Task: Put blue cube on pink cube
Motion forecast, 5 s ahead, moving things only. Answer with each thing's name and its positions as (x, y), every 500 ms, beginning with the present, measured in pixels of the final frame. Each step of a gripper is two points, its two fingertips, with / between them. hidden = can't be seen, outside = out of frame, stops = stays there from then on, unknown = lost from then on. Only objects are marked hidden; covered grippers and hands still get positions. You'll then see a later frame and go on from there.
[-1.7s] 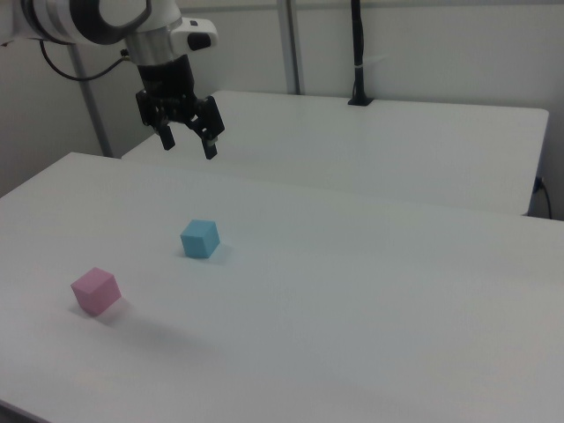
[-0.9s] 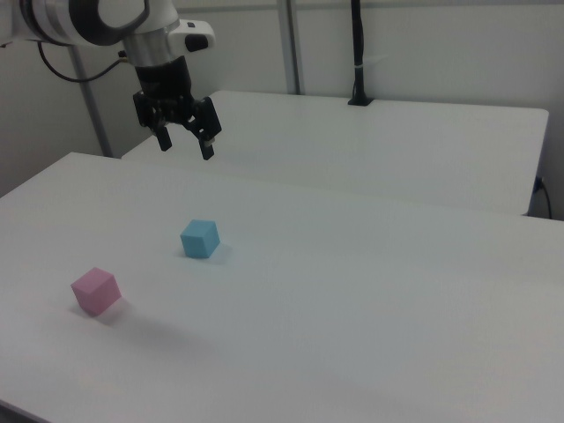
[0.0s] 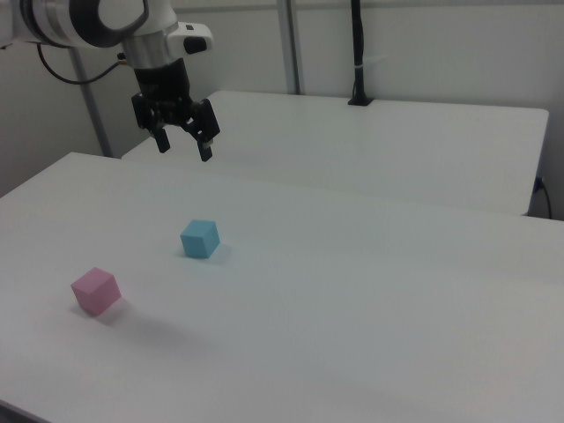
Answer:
blue cube: (200, 239) (200, 239) (200, 239) (200, 239) (200, 239) (200, 239) (200, 239) (200, 239) (201, 240) (201, 232) (202, 223)
gripper: (205, 157)/(166, 150) (205, 159)/(167, 151) (206, 163)/(168, 155) (197, 167)/(160, 153) (204, 179)/(169, 164) (199, 195)/(167, 181) (208, 216)/(179, 205) (211, 228)/(183, 219) (207, 242)/(179, 234) (205, 243)/(189, 238) (205, 238)/(190, 233)

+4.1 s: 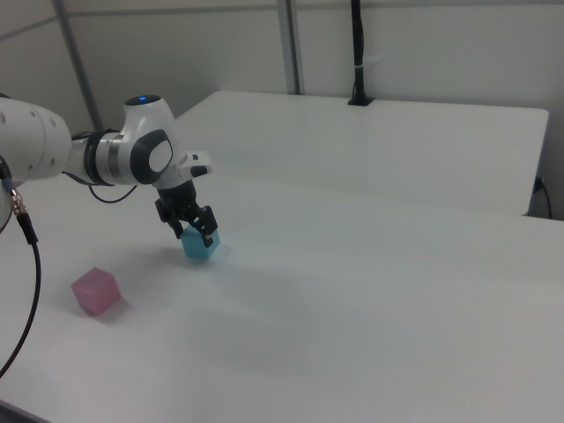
blue cube: (201, 240) (202, 230) (202, 221) (195, 209) (165, 188) (135, 168) (111, 195) (87, 227) (82, 244) (84, 256) (86, 266)
gripper: (207, 244)/(180, 236) (204, 243)/(189, 238) (205, 235)/(190, 231) (204, 213)/(189, 208) (195, 177)/(179, 171) (137, 170)/(120, 165) (93, 210)/(76, 204) (76, 238)/(60, 233) (80, 255)/(63, 249) (82, 265)/(66, 259) (85, 271)/(69, 266)

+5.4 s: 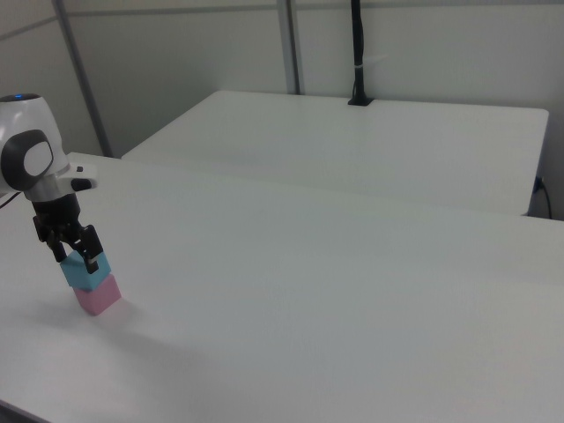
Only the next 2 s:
gripper: (91, 270)/(61, 259) (98, 250)/(70, 239) (167, 188)/(134, 176) (213, 169)/(171, 160) (236, 163)/(194, 157)

